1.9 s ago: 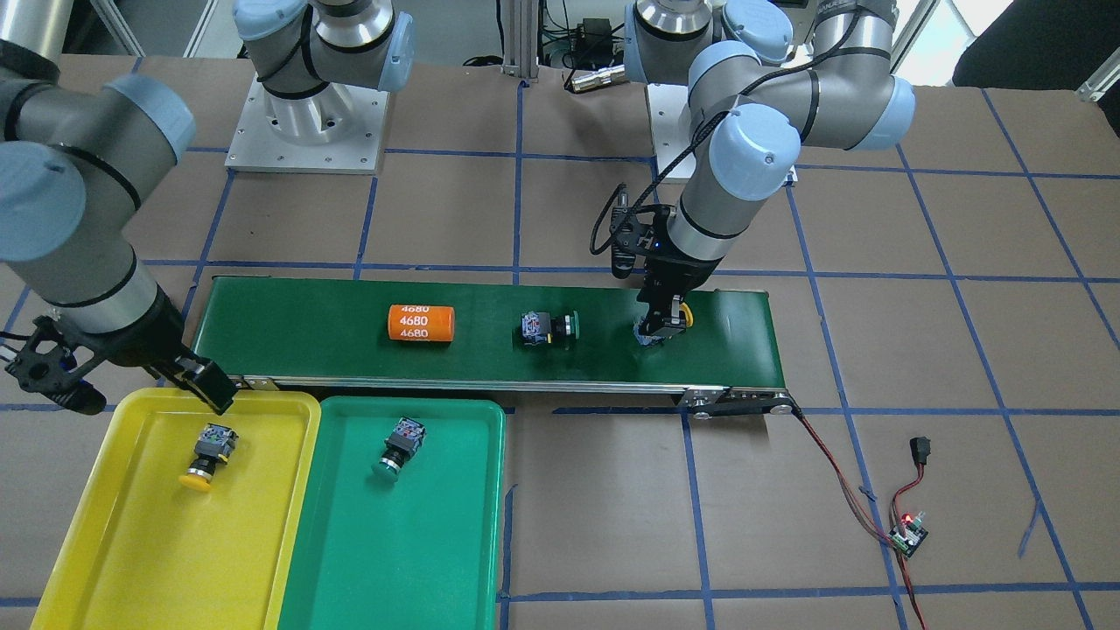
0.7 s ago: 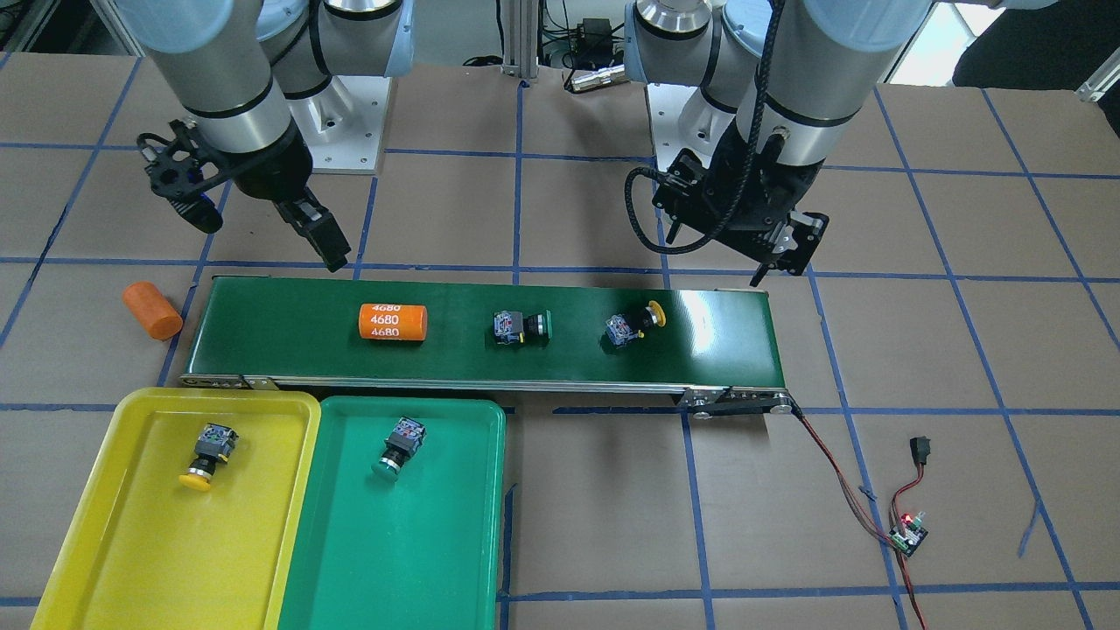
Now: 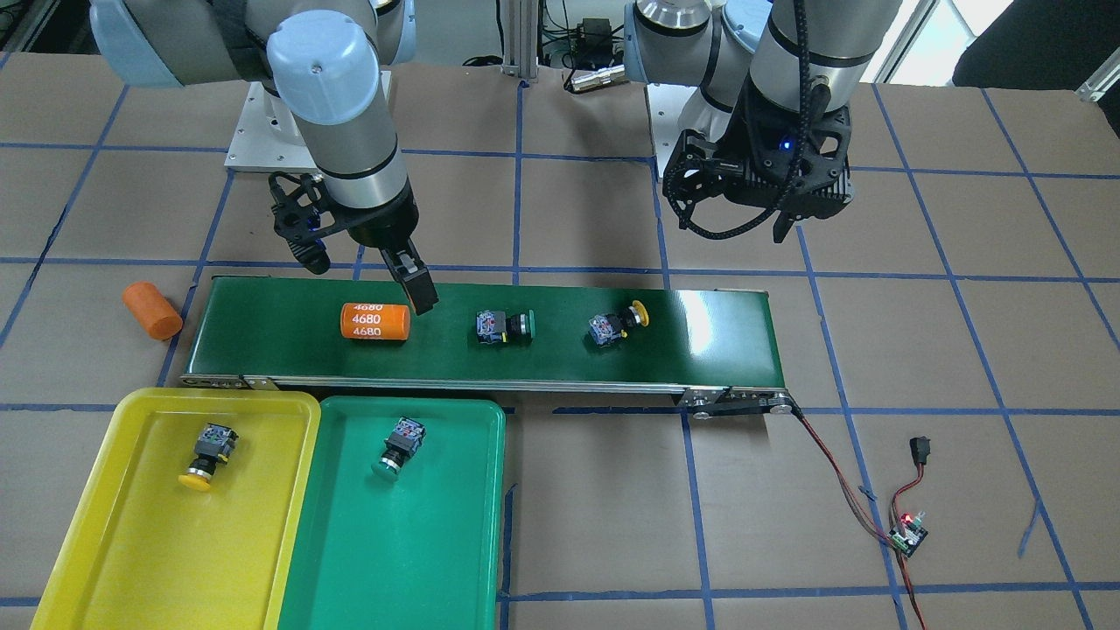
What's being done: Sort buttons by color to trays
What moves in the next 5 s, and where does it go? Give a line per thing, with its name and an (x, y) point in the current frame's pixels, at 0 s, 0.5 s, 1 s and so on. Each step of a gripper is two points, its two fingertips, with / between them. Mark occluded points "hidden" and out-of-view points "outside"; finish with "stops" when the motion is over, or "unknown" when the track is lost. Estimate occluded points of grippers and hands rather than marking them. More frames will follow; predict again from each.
orange cylinder marked 4680: (375, 322) (362, 321) (349, 320) (337, 320) (327, 320) (318, 319) (303, 319) (284, 319) (271, 318) (258, 317) (245, 317)
green-capped push button: (504, 326) (494, 326) (483, 326) (476, 327) (465, 334) (449, 350) (433, 407) (417, 502) (416, 514) stops
yellow-capped push button: (618, 324) (607, 324) (595, 324) (584, 324) (573, 323) (564, 322) (552, 322) (536, 322) (523, 322) (510, 322) (497, 320)
robot's left gripper: (771, 236)/(686, 223) (791, 238)/(705, 228) (800, 241)/(714, 230) (805, 240)/(718, 230) (808, 240)/(720, 231) (810, 238)/(723, 229) (819, 237)/(731, 229) stops
robot's right gripper: (420, 303)/(390, 254) (451, 335)/(425, 285) (466, 348)/(440, 298) (466, 351)/(444, 306) (458, 343)/(447, 320) (422, 379)/(405, 358) (404, 478)/(380, 461) (419, 512)/(381, 491) (414, 436)/(359, 399) (404, 354)/(364, 308) (458, 343)/(420, 299)

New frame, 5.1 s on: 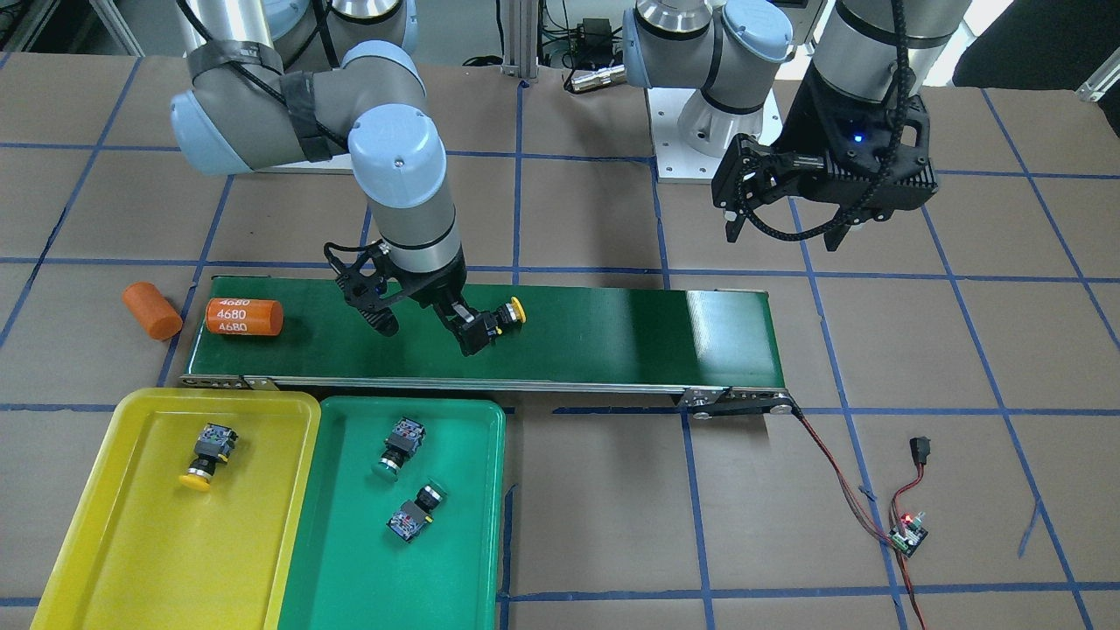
orange cylinder marked 4680: (243, 317) (230, 316) (217, 315) (200, 315) (184, 316) (176, 320) stops
yellow-capped push button: (495, 320) (483, 320) (467, 322) (393, 351) (322, 384) (269, 441) (229, 485) stops
robot's right gripper: (465, 344)/(426, 300) (478, 343)/(439, 300) (464, 336)/(443, 312) (409, 360)/(392, 340) (263, 421)/(238, 404) (203, 475)/(174, 463) (215, 465)/(149, 440) (213, 305)/(135, 278) (269, 205)/(185, 186) (296, 191)/(212, 180) (300, 182)/(214, 178)

